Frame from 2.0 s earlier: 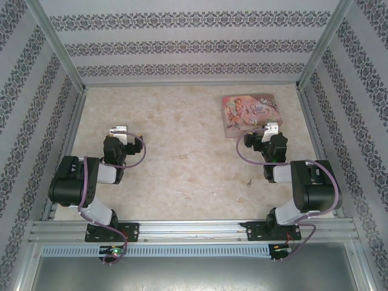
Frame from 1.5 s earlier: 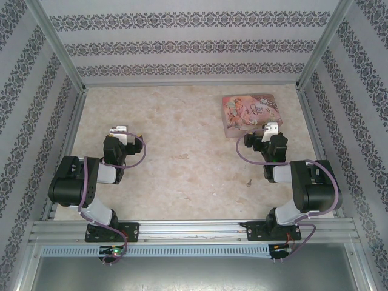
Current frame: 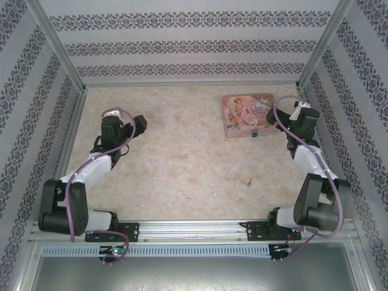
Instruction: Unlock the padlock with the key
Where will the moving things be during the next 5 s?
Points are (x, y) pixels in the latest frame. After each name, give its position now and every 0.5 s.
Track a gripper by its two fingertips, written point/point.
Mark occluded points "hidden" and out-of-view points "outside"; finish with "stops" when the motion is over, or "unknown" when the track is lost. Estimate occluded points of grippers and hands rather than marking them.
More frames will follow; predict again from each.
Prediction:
pink illustrated box: (252, 115) (249, 114) (246, 114) (242, 115) (231, 119) (212, 127) (202, 130) (197, 131) stops
small blue padlock: (255, 133) (251, 133) (246, 133) (241, 133) (228, 138) (205, 146) (192, 149) stops
robot's left gripper: (124, 126)/(141, 119) (179, 117)/(194, 112) (206, 117)/(220, 113) (215, 122)/(229, 118) (204, 125)/(218, 121) (182, 130)/(196, 125) (168, 131)/(183, 125) (158, 124)/(173, 117) (147, 141)/(162, 134) (147, 145)/(162, 138) (148, 146)/(163, 138)
robot's right gripper: (273, 112)/(290, 120) (271, 110)/(285, 120) (266, 111)/(279, 120) (256, 114)/(268, 122) (244, 124)/(257, 130) (219, 140)/(233, 142) (204, 146)/(219, 147) (214, 145)/(232, 148) (241, 164)/(255, 170) (246, 179)/(255, 183) (246, 182)/(252, 184)

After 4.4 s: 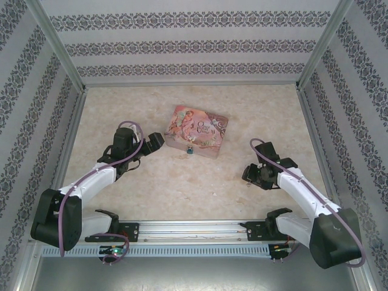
small metal key: (249, 182) hidden hidden hidden hidden hidden hidden (206, 149) (207, 150) (208, 148) (206, 142)
robot's left gripper: (147, 146)/(162, 139) (148, 146)/(163, 138) (149, 146)/(163, 139) (149, 146)/(163, 139) (148, 142)/(163, 135) (156, 134)/(169, 128) (171, 134)/(182, 130) (198, 139)/(205, 140) (206, 145)/(211, 146) (208, 145)/(208, 145) (206, 139)/(206, 139)
robot's right gripper: (246, 178)/(256, 182) (246, 181)/(252, 184) (246, 183)/(251, 185) (248, 183)/(249, 184) (247, 178)/(247, 178) (230, 150)/(230, 150) (213, 151)/(213, 151) (207, 151)/(207, 151) (208, 152)/(208, 152) (209, 151)/(209, 151) (210, 152)/(215, 145)

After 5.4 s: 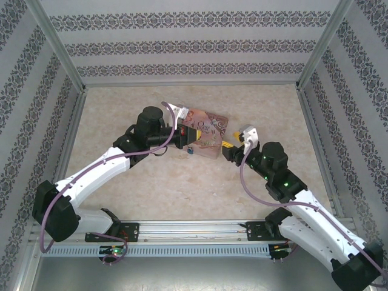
robot's left gripper: (200, 133)/(200, 133) (204, 133)/(204, 133) (206, 135)/(206, 135) (207, 135)/(207, 135) (207, 136)/(207, 136) (207, 136)/(207, 136) (208, 135)/(208, 135) (208, 135)/(208, 135) (207, 134)/(207, 134) (205, 130)/(207, 132) (188, 127)/(193, 132)
robot's right gripper: (223, 142)/(233, 135) (232, 140)/(249, 135) (229, 142)/(241, 137) (221, 146)/(229, 140) (208, 144)/(213, 139) (204, 143)/(207, 140) (205, 143)/(207, 140) (206, 143)/(207, 141) (205, 140)/(205, 140) (207, 141)/(207, 141) (209, 144)/(209, 144)

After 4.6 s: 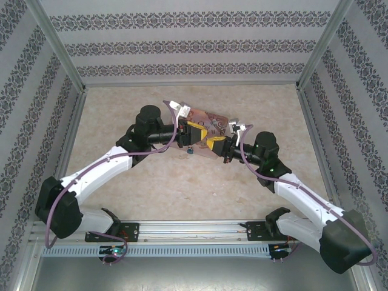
robot's left gripper: (203, 129)/(206, 132) (186, 128)/(191, 134) (166, 147)/(176, 151) (161, 155)/(172, 157) (167, 159)/(178, 161) (174, 157)/(185, 160) (178, 155)/(189, 158) (182, 150)/(192, 152) (186, 151)/(194, 153) stops

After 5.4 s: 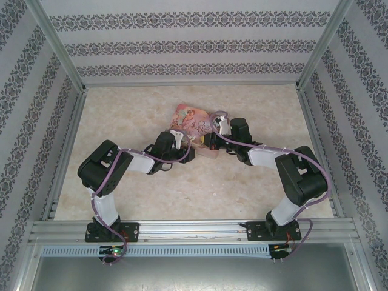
small metal key: hidden hidden hidden hidden (201, 165) (199, 162) (198, 160) (197, 157) (196, 155) (195, 153) (194, 151)
robot's right gripper: (202, 139)/(202, 139) (202, 138)/(202, 138) (206, 140)/(206, 140) (201, 164)/(201, 164) (202, 169)/(202, 169) (201, 165)/(201, 165) (200, 163)/(200, 163) (199, 158)/(199, 158) (198, 158)/(198, 158) (196, 156)/(196, 156) (194, 152)/(194, 152)

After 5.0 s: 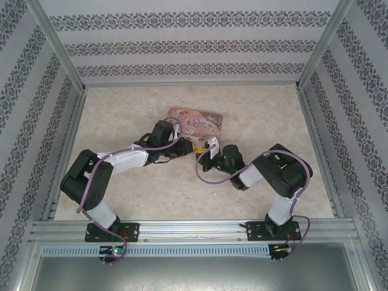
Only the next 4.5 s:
small metal key: (194, 151) (193, 150) (193, 154) (194, 157) stops
robot's left gripper: (192, 150)/(194, 150) (191, 149)/(193, 149) (190, 154)/(193, 153) (184, 152)/(191, 150) (171, 154)/(178, 151) (168, 160)/(174, 156) (172, 157)/(177, 152) (180, 161)/(183, 156) (186, 161)/(188, 156) (189, 156)/(191, 152)
robot's right gripper: (194, 152)/(194, 152) (193, 151)/(193, 151) (194, 157)/(194, 157) (195, 159)/(195, 159) (194, 160)/(194, 160) stops

